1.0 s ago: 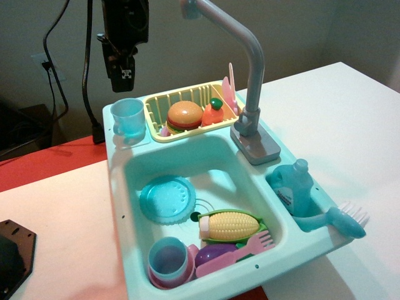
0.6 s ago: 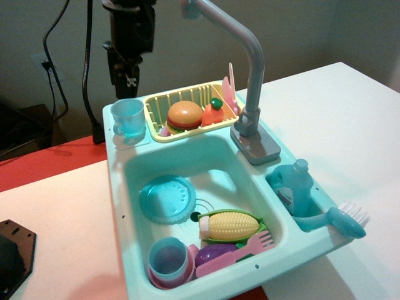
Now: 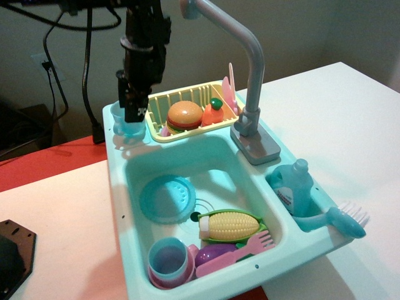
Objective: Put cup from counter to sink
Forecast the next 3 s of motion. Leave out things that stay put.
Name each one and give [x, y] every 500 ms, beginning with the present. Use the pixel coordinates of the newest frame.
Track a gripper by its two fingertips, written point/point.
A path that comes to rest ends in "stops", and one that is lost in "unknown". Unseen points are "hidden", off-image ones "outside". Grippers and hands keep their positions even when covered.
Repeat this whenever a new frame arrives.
blue cup: [129, 119] [128, 119] [125, 121] [144, 96] [174, 118] [188, 150] [185, 170]
robot gripper: [134, 122]/[128, 107] [130, 136]/[125, 119] [127, 135]/[126, 129] [146, 113]/[145, 107] [177, 139]/[176, 132] [191, 172]/[190, 165] [189, 191]/[187, 184]

